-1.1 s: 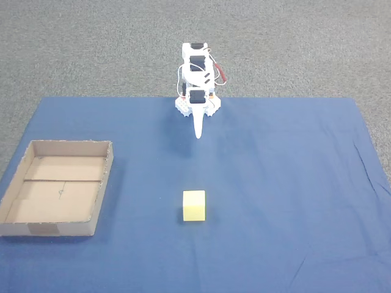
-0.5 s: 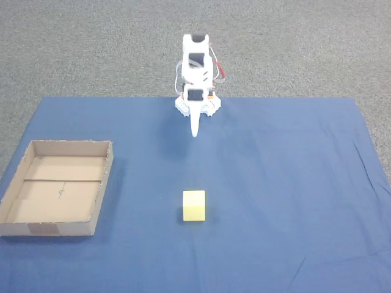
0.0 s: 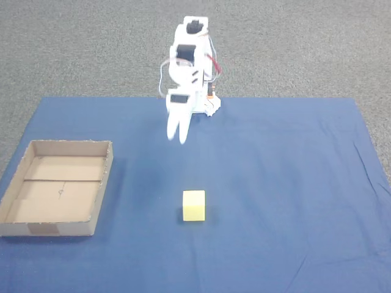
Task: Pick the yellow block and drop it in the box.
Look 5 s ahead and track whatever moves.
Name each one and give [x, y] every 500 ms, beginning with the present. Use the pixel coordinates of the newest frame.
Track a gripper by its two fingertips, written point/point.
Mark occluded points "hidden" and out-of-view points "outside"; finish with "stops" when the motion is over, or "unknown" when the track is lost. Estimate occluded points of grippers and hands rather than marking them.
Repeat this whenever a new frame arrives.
yellow block: [194, 206] [194, 206] [194, 204] [173, 197] [119, 182] [66, 167] [42, 168] [37, 179] [33, 190] [32, 194] [32, 194]
white robot gripper: [170, 139]/[183, 143] [187, 197]/[189, 190] [187, 208]/[188, 198] [165, 198]/[169, 190] [110, 180]/[118, 174] [55, 162]/[67, 159] [66, 151]/[77, 149] [121, 146]/[128, 144] [176, 141]/[178, 138] [199, 139]/[199, 136] [199, 139]/[199, 136]

